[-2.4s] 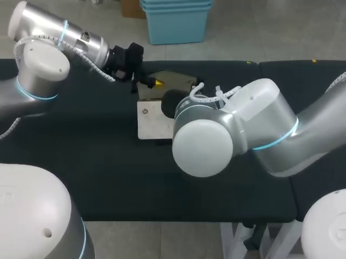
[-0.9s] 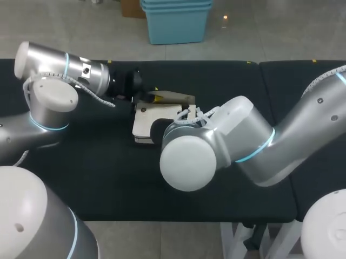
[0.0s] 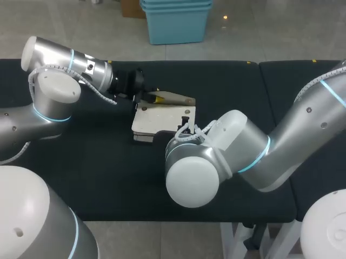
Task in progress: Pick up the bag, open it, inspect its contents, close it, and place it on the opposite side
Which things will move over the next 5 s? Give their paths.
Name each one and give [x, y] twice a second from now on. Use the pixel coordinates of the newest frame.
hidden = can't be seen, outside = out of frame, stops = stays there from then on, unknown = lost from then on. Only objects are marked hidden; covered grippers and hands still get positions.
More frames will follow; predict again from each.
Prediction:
robot's left gripper: [161, 97] [160, 98] [159, 98] [158, 96] [155, 109] [156, 113] [152, 108] [151, 107] [151, 116] stops

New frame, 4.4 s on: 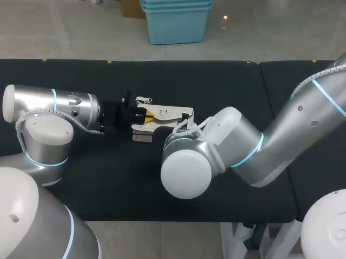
robot's left gripper: [150, 116] [152, 115] [155, 116] [153, 111] [153, 116] [154, 111] [146, 103] [139, 97] [133, 95] [126, 87] [128, 87]
robot's right gripper: [181, 131] [182, 131] [183, 131] [182, 131] [182, 131] [182, 131] [181, 128] [182, 123] [187, 110] [193, 103] [194, 98]

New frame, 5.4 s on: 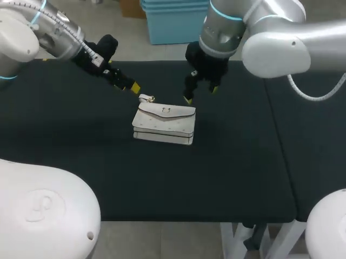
robot's left gripper: [128, 86] [122, 98] [124, 100] [125, 103] [128, 101] [131, 105] [138, 109] [141, 111] [140, 112] [140, 112] [134, 111]
robot's right gripper: [202, 93] [207, 100] [211, 100] [209, 104] [204, 110] [198, 111] [194, 113] [193, 117] [193, 117] [193, 117] [204, 112]

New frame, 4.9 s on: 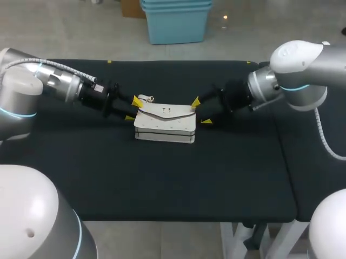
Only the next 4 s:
white handbag: [165, 122] [165, 122] [165, 121] [165, 121] [136, 106] [108, 91] [88, 84] [76, 81] [70, 79]
robot's left gripper: [135, 110] [138, 115] [138, 116] [137, 114] [110, 96] [82, 84] [63, 76] [51, 74] [42, 75]
robot's right gripper: [201, 113] [214, 108] [221, 106] [224, 105] [249, 89] [263, 82] [273, 76] [277, 76] [277, 73]

